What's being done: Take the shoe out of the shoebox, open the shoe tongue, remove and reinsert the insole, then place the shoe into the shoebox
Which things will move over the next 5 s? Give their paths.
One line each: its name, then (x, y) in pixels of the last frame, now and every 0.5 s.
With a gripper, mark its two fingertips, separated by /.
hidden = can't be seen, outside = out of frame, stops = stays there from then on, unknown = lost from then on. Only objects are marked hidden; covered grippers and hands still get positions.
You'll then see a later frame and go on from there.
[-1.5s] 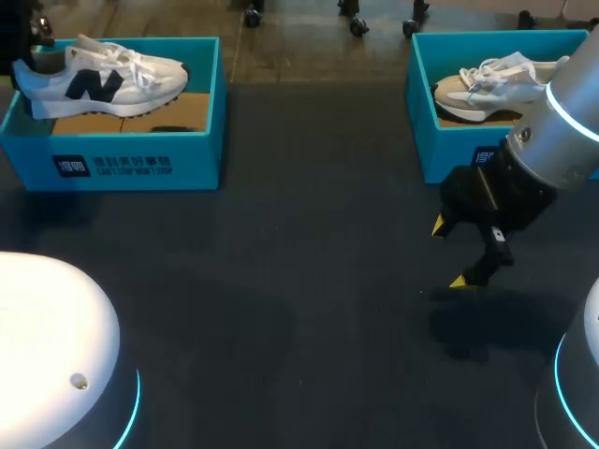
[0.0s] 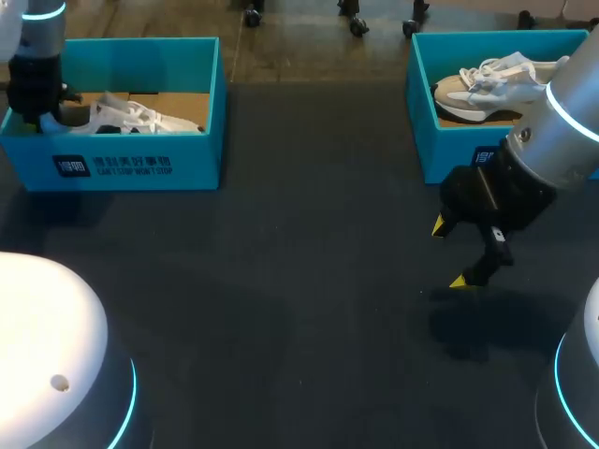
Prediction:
robot's left gripper: (49, 134)/(40, 133) (55, 143)/(47, 142) (61, 145)/(53, 144) (73, 130)/(37, 126) (69, 99)/(21, 96) (52, 103)/(0, 98) (42, 118)/outside stops
robot's right gripper: (456, 286)/(440, 239) (456, 286)/(440, 239) (456, 286)/(440, 239) (456, 286)/(440, 239) (456, 286)/(440, 239) (456, 286)/(440, 239) (458, 278)/(447, 233) (462, 186)/(473, 155) (451, 168)/(477, 144) (488, 91)/(530, 85) (507, 75)/(555, 71)

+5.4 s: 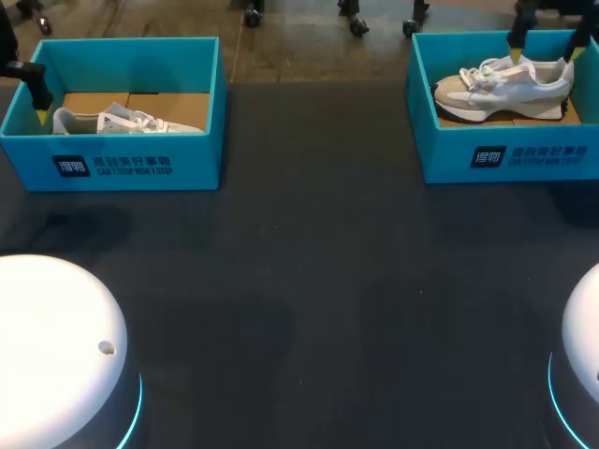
robot's right gripper: (516, 64)/(563, 62) (530, 52)/(577, 48) (530, 40)/(574, 36) (534, 39)/(578, 30) (534, 61)/(576, 55) (538, 61)/(581, 55) (539, 69)/(582, 63) (539, 71)/(581, 64) (549, 77)/(585, 71) (550, 86)/(579, 82) (550, 89)/(575, 86)

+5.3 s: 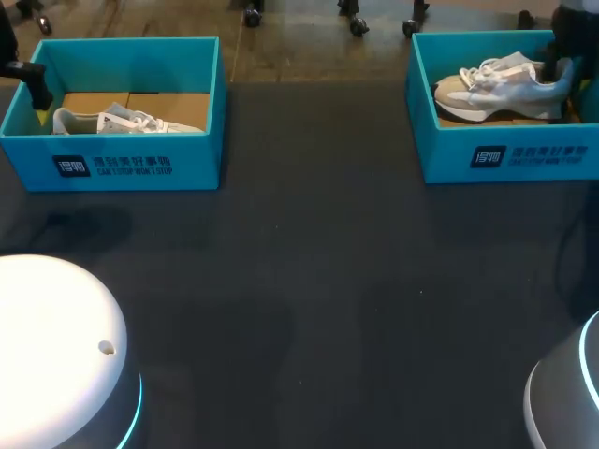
beige and white sneaker: (505, 90) (503, 92) (501, 94) (507, 70) (513, 35) (514, 17) (506, 17) (490, 32) (472, 55) (463, 74) (441, 95)
robot's right gripper: (552, 93)/(577, 91) (543, 96)/(575, 95) (554, 97)/(564, 97) (571, 72)/(578, 72) (584, 29)/(592, 28) (590, 17)/(597, 17) (575, 9)/(585, 8) (581, 12)/(591, 11) (553, 48)/(563, 47) (544, 57)/(553, 56) (521, 78)/(531, 77)

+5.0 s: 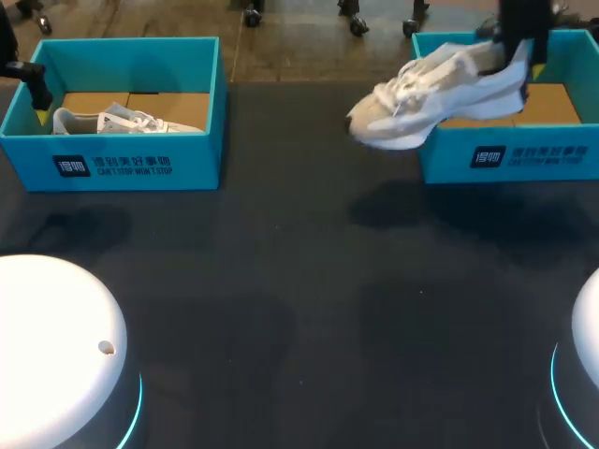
beige and white sneaker: (441, 95) (418, 123) (389, 154) (343, 195) (302, 234) (284, 253) (272, 277) (267, 300) (268, 312) (269, 319) (269, 320)
robot's right gripper: (521, 78)/(531, 77) (485, 117)/(495, 116) (487, 118)/(497, 117) (417, 186)/(427, 185) (396, 203)/(405, 202) (372, 233)/(381, 232) (361, 241)/(370, 240) (351, 275)/(360, 273) (354, 291)/(363, 290) (355, 294)/(364, 294) (351, 303)/(366, 302)

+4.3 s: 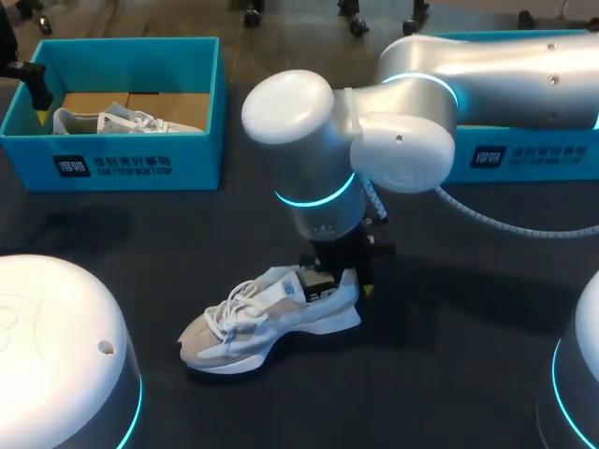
robot's right gripper: (356, 292)/(365, 290) (354, 300)/(363, 299) (341, 304)/(377, 303) (324, 284)/(378, 281) (345, 264)/(398, 261) (388, 276)/(438, 264) (417, 279)/(455, 256) (441, 271)/(451, 240) (454, 280)/(437, 241) (461, 285)/(427, 245) (447, 300)/(422, 258)

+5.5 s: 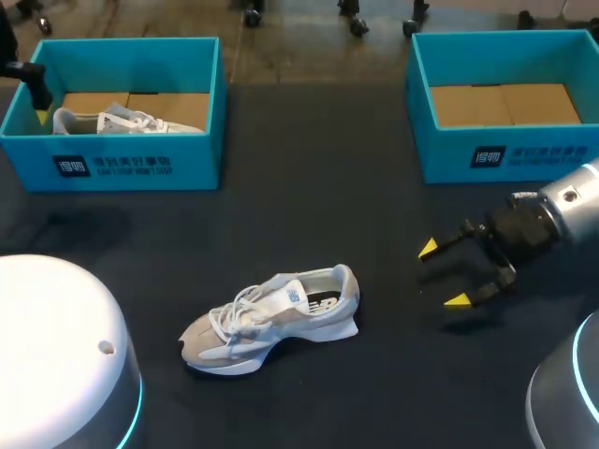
robot's right gripper: (444, 306)/(421, 264) (409, 316)/(398, 274) (397, 319)/(390, 275) (379, 316)/(371, 274) (352, 313)/(341, 275) (351, 315)/(340, 276) (346, 323)/(333, 282) (343, 322)/(330, 281) (337, 325)/(322, 285) (327, 326)/(311, 286) (322, 325)/(306, 289)

